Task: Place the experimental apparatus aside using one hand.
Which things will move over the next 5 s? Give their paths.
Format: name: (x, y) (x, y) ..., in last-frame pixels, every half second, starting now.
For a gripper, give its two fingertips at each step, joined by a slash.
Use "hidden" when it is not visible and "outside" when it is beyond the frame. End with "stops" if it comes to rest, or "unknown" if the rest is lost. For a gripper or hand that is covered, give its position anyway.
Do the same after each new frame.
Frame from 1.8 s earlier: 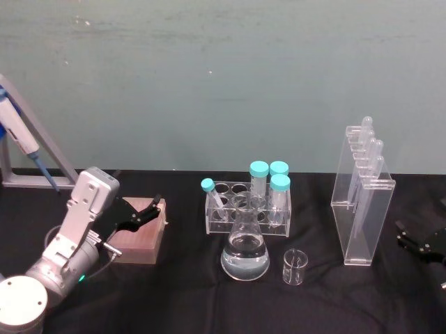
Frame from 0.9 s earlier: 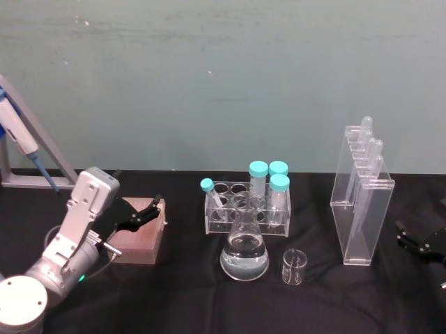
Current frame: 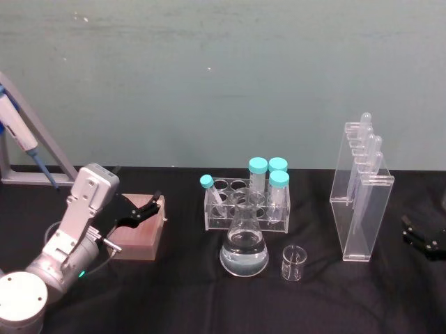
robot's right gripper: (408, 223)/outside (403, 222)/outside (374, 214)/(420, 191) (364, 202)/(414, 184) (362, 187)/(413, 175) (356, 173)/(407, 165) (354, 167)/(405, 162) (354, 164)/(404, 161) (347, 166)/(396, 163) stops

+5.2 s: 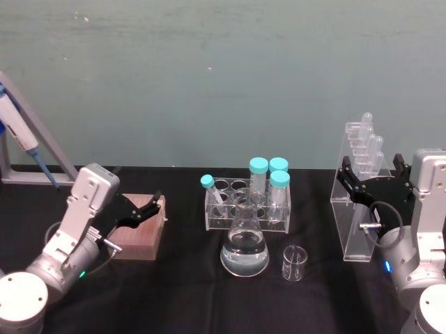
robot's right gripper: (349, 164)/(398, 161) (349, 165)/(398, 163) (348, 166)/(396, 164) (347, 165)/(394, 163) (346, 164)/(394, 162) (345, 164)/(393, 162) (345, 164)/(393, 162) (346, 164)/(393, 162) (354, 163)/(384, 162) stops

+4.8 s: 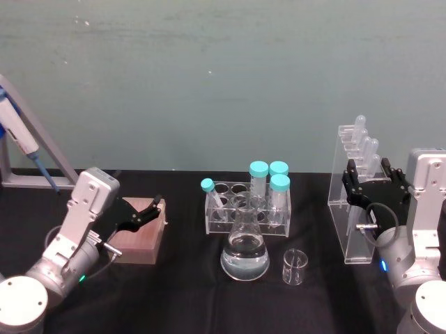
clear acrylic rack with droppers: (358, 192) (359, 192) (360, 192) (362, 192) (365, 190) (371, 186) (378, 181) (388, 178) (398, 177) (410, 176) (424, 177)
robot's right gripper: (355, 163)/(383, 162) (357, 163)/(385, 162) (358, 163)/(387, 162) (359, 162)/(388, 161) (361, 160)/(390, 159) (366, 156)/(395, 155) (373, 153)/(402, 152) (386, 150)/(416, 149) (398, 148)/(428, 148) (411, 148)/(441, 148) (426, 150)/outside

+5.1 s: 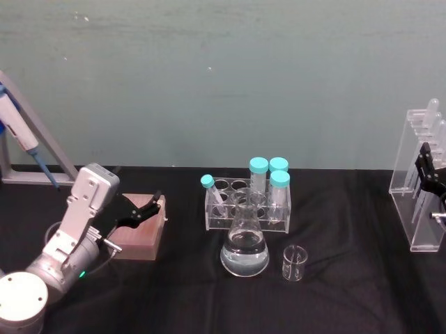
clear acrylic rack with droppers: (427, 177) (437, 179) (443, 181) (444, 181) (445, 181) (445, 181) (444, 182) (444, 182) (445, 185) stops
robot's right gripper: (429, 150)/outside (439, 151)/outside outside outside outside outside outside outside outside stops

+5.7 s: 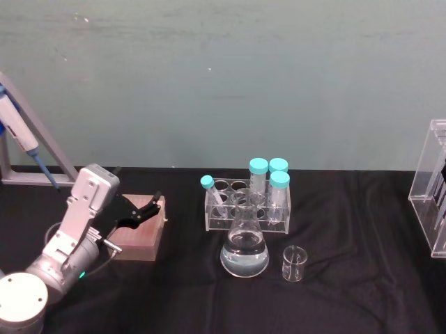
robot's right gripper: outside outside (444, 161)/outside (445, 160)/outside (444, 160)/outside outside (445, 142)/outside (396, 146)/(444, 127) (356, 180)/(393, 156) (331, 209)/(362, 184) (311, 235)/(338, 207)

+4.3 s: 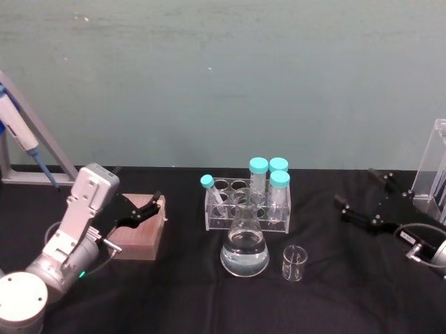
robot's right gripper: (339, 199)/(372, 175) (318, 225)/(347, 198) (305, 244)/(330, 215) (297, 252)/(321, 223) (291, 258)/(313, 228) (286, 264)/(306, 232) (288, 257)/(310, 227) (282, 266)/(302, 233) (280, 271)/(299, 238) stops

